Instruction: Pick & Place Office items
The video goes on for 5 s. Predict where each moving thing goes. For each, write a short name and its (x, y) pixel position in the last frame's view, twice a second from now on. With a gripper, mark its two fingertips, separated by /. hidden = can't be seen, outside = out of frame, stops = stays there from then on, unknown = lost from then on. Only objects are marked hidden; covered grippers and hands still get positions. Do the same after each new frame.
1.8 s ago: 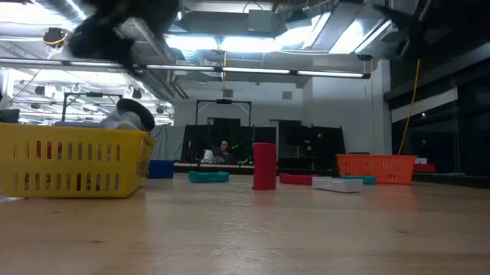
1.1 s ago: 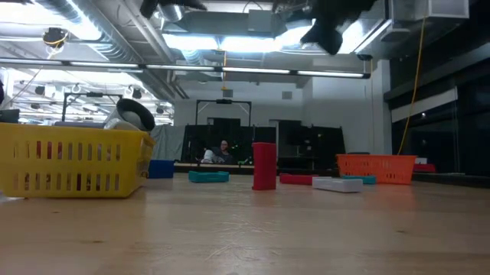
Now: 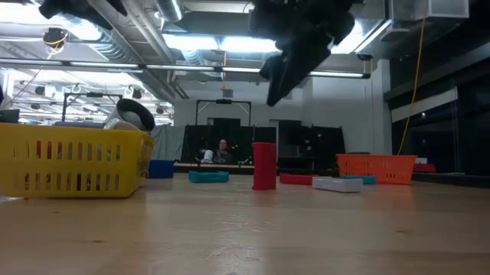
red rectangular eraser: (264, 166) (264, 166) (264, 166) (265, 166) (264, 166) (258, 165) (227, 137) (243, 84) (324, 83) (349, 118) (358, 158)
robot's left gripper: (115, 32)/(129, 19) (114, 36)/(128, 24) (114, 51)/(129, 39) (115, 50)/(130, 38) (115, 51)/(130, 38) (115, 51)/(129, 38) (115, 51)/(129, 38) (115, 51)/(129, 38) (116, 49)/(130, 37) (125, 42)/(139, 28) (125, 42)/(139, 27)
robot's right gripper: (282, 93)/(270, 104) (270, 116)/(259, 125) (270, 128)/(258, 136) (266, 145)/(254, 151) (268, 157)/(258, 162) (268, 167)/(266, 168) (236, 137)/(236, 139) (245, 86)/(247, 88) (327, 77)/(329, 78) (361, 138)/(364, 140) (358, 141)/(366, 146)

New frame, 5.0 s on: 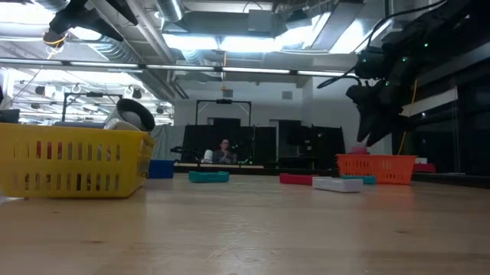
red rectangular eraser: (298, 180) (298, 180) (298, 180) (297, 180) (296, 180) (294, 180) (287, 180) (277, 180) (275, 180) (275, 180) (275, 176)
robot's left gripper: (125, 42)/(139, 27) (125, 42)/(139, 27) (125, 42)/(139, 27) (124, 43)/(137, 27) (123, 43)/(136, 27) (123, 43)/(135, 27) (122, 44)/(133, 27) (121, 49)/(131, 35) (121, 53)/(131, 39) (122, 57)/(131, 46) (121, 61)/(131, 51)
robot's right gripper: (358, 141)/(366, 146) (332, 105)/(343, 116) (322, 121)/(331, 129) (302, 144)/(312, 154) (296, 159)/(307, 168) (295, 174)/(306, 184) (275, 155)/(286, 167) (288, 177)/(295, 183) (257, 138)/(264, 148) (279, 173)/(276, 177) (281, 191)/(280, 191)

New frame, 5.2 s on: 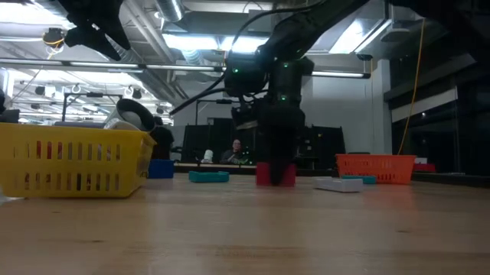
red rectangular eraser: (276, 174) (243, 120) (310, 112) (358, 138) (360, 152) hidden hidden hidden hidden hidden hidden
robot's left gripper: (121, 62)/(130, 52) (139, 48)/(147, 35) (139, 48)/(147, 34) (139, 48)/(147, 34) (138, 49)/(146, 35) (131, 56)/(140, 43) (132, 57)/(141, 45) (131, 61)/(140, 48) (129, 62)/(136, 50) (121, 67)/(128, 55) (115, 70)/(123, 58)
robot's right gripper: (275, 188)/(275, 188) (240, 126)/(241, 128) (309, 117)/(310, 118) (356, 145)/(358, 146) (357, 158)/(360, 159) (351, 153)/(366, 157) (328, 94)/(342, 106) (316, 127)/(337, 139) (314, 150)/(337, 161) (319, 168)/(341, 176) (323, 176)/(344, 184)

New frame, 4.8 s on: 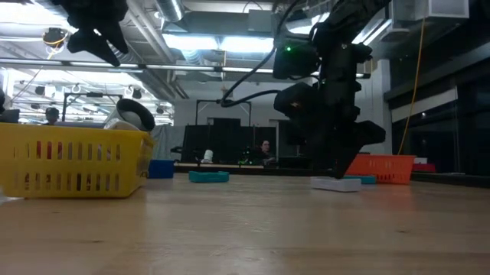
white rectangular eraser: (336, 184) (337, 184) (335, 183) (330, 183) (327, 183) (314, 183) (305, 183) (307, 180) (306, 173) (312, 149) (343, 137)
robot's right gripper: (316, 169)/(338, 177) (328, 182)/(348, 191) (327, 179)/(345, 187) (325, 176)/(343, 183) (315, 154)/(337, 164) (298, 180)/(323, 191) (282, 148)/(306, 158) (284, 184)/(311, 193) (302, 192)/(308, 193) (288, 140)/(292, 142) (349, 146)/(352, 146)

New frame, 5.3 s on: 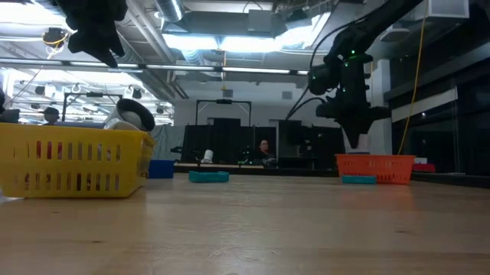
dark blue eraser: (159, 169) (159, 169) (159, 169) (159, 169) (158, 172) (157, 173) (166, 168) (193, 150) (262, 111) (314, 110) (345, 126)
robot's left gripper: (117, 69)/(123, 58) (117, 70)/(124, 59) (136, 65)/(145, 54) (153, 141)/(162, 139) (155, 162)/(165, 162) (152, 175)/(161, 175) (144, 185)/(147, 186) (183, 162)/(187, 159) (260, 119)/(264, 112) (316, 113)/(320, 105) (349, 133)/(353, 125)
robot's right gripper: (355, 148)/(358, 148) (363, 161)/(377, 161) (304, 100)/(314, 106) (284, 75)/(292, 83) (284, 75)/(292, 83) (284, 75)/(292, 83) (284, 76)/(292, 83) (274, 54)/(282, 63) (313, 46)/(321, 52) stops

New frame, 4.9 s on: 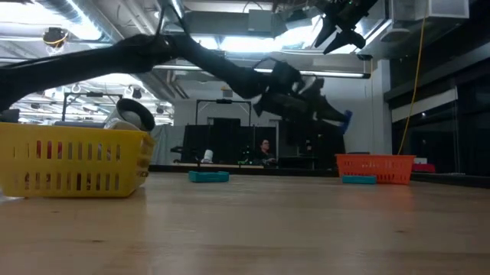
dark blue eraser: (345, 124) (348, 137) hidden hidden hidden hidden hidden hidden hidden hidden hidden
robot's left gripper: (346, 128)/(349, 119) (351, 140)/(354, 132) (353, 140)/(359, 121) (325, 96)/(330, 82) (219, 61)/(226, 56) (174, 32)/(183, 31) (159, 30)/(168, 31) (157, 17)/(166, 15) (157, 21)/(167, 18) (165, 28)/(174, 25) (190, 93)/(199, 87)
robot's right gripper: (316, 47)/(324, 54) (316, 47)/(324, 54) (315, 47)/(323, 54) (308, 36)/(314, 46) (292, 11)/(293, 23) (258, 42)/(256, 52) (235, 98)/(231, 105) (226, 141)/(222, 144) (219, 157)/(214, 158) (219, 106)/(218, 108) (267, 45)/(270, 50)

